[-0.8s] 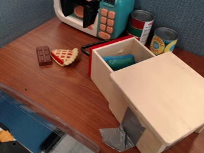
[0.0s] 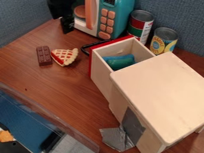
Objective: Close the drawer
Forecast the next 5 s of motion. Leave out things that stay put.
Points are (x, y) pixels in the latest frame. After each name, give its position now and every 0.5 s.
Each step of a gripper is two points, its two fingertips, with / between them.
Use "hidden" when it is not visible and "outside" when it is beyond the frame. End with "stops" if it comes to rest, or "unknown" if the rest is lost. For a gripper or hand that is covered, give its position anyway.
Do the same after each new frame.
wooden drawer with red front: (120, 65) (120, 65) (120, 65) (120, 65) (122, 66) (127, 70) (131, 73) (136, 78) (144, 86) (148, 91) (149, 92)
black robot gripper: (65, 33)/(68, 32) (60, 29)/(65, 29) (64, 26)/(69, 28) (70, 37)/(74, 39) (75, 47)/(80, 49) (81, 54)/(85, 56) (86, 62)/(90, 63) (92, 70)/(96, 71) (99, 78)/(103, 80) (101, 85)/(105, 86) (82, 65)/(86, 66)

